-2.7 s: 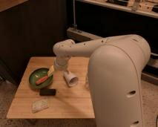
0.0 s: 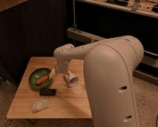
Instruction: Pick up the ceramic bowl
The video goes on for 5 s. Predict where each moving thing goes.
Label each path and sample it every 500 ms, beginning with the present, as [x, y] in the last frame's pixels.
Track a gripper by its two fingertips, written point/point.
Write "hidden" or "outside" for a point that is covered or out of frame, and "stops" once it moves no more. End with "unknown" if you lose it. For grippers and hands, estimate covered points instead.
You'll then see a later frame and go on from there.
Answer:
robot's right gripper: [66, 77]/[50, 79] [66, 78]/[51, 81] [67, 78]/[51, 81] [60, 76]/[44, 78] [58, 74]/[42, 76] [58, 76]/[42, 78] [58, 77]/[43, 80] [57, 78]/[44, 80] [56, 79]/[46, 81] [55, 79]/[46, 81] [56, 77]/[42, 80]

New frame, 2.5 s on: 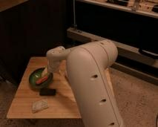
green ceramic bowl: [41, 79] [41, 79] [42, 79] [42, 79] [43, 80] [43, 80] [44, 80] [44, 80] [45, 81] stops
orange carrot: [42, 80] [42, 80] [43, 80] [43, 81] [44, 81] [44, 81] [44, 81] [45, 81] [45, 81] stops
white cup: [72, 78] [72, 78] [72, 79] [71, 79] [71, 79] [71, 79] [70, 79] [70, 79] stops
robot's right gripper: [58, 76]/[42, 78] [58, 77]/[43, 80] [57, 78]/[44, 80] [56, 79]/[46, 81] [55, 79]/[46, 81] [56, 77]/[42, 80] [53, 80]/[47, 81] [52, 80]/[51, 80] [54, 79]/[53, 79] [55, 78]/[54, 78] [56, 79]/[55, 79]

